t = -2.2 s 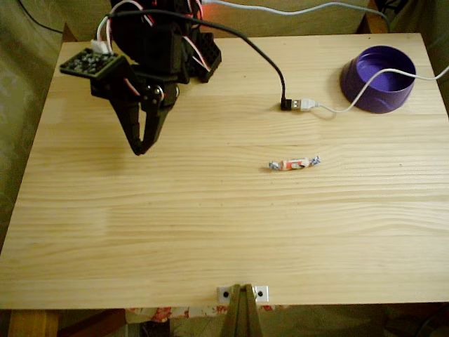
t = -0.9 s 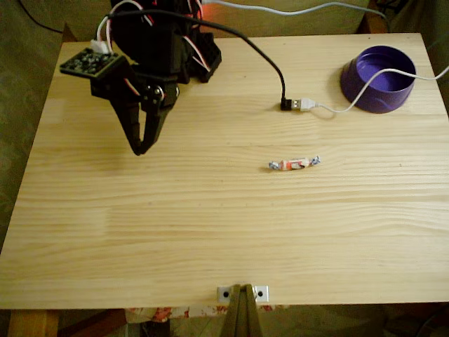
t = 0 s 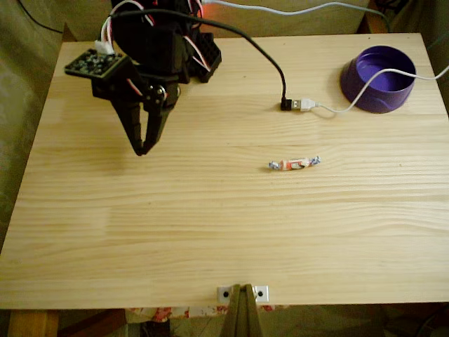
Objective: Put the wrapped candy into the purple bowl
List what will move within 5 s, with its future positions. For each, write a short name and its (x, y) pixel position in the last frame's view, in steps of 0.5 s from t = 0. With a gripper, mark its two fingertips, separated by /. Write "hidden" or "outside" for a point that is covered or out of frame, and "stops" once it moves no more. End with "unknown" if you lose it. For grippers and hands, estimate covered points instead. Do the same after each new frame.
gripper: (143, 156)/(143, 156) (144, 156)/(144, 156) (142, 156)/(142, 156) (144, 157)/(144, 157) (133, 158)/(133, 158) (218, 147)/(218, 147) (260, 151)/(261, 143) (283, 159)/(281, 144) (295, 171)/(292, 155) (294, 174)/(293, 160) (290, 167)/(290, 159)

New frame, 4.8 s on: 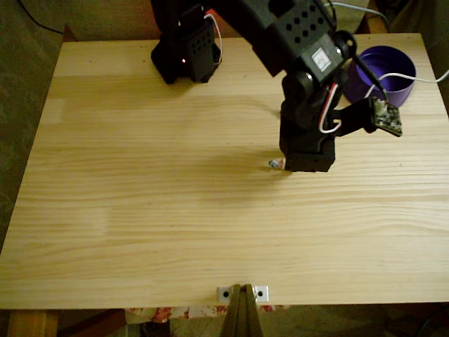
wrapped candy: (295, 164) (294, 157) (351, 134) (400, 32) (391, 41) (382, 66) (386, 73) (382, 83) hidden hidden (382, 83)
gripper: (291, 171)/(291, 158) (291, 165)/(292, 158) (333, 160)/(339, 152) (425, 35)/(427, 26) (406, 30)/(405, 23) (380, 80)/(380, 74) (390, 80)/(390, 68) (402, 83)/(402, 83) (338, 144)/(338, 144) (156, 163)/(157, 163) (132, 164)/(132, 164)

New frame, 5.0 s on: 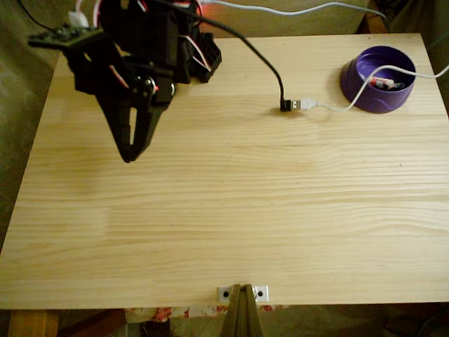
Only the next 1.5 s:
gripper: (132, 164)/(132, 164) (148, 161)/(148, 161) stops

